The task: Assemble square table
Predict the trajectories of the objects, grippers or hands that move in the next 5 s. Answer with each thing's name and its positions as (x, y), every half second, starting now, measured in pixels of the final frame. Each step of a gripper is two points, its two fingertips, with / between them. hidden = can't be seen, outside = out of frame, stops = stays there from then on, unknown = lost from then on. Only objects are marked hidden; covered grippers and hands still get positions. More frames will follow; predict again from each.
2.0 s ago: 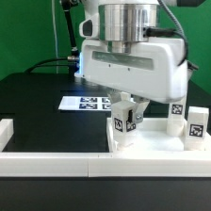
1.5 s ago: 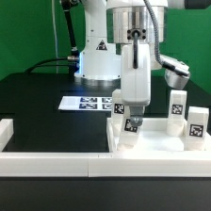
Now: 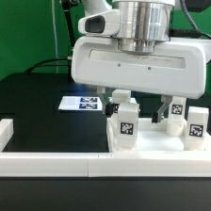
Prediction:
gripper: (111, 115)/(152, 121) (122, 117)/(139, 120) (124, 116)/(133, 121) (126, 116)/(126, 120) (113, 116)/(139, 122) (107, 116)/(145, 121) (108, 118)/(144, 120) (117, 118)/(135, 121) (128, 117)/(136, 121) (132, 119)/(132, 123) (116, 116)/(139, 123)

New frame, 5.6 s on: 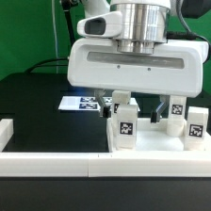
gripper: (110, 117)/(150, 122) (113, 118)/(143, 121) (120, 118)/(135, 122) (124, 118)/(129, 122) (125, 118)/(127, 122) (119, 116)/(145, 123) (103, 118)/(143, 121) (109, 119)/(133, 121) (114, 119)/(129, 122) (122, 119)/(127, 123) (128, 119)/(124, 123)

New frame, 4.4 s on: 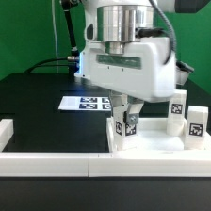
gripper: (120, 119)/(128, 123) (127, 119)/(124, 123) (127, 117)/(127, 125) (121, 117)/(140, 125) (106, 120)/(143, 125) (111, 121)/(137, 124) (117, 121)/(131, 124) (118, 118)/(121, 123) (126, 120)/(120, 125) (126, 119)/(119, 125) (138, 99)/(124, 107)

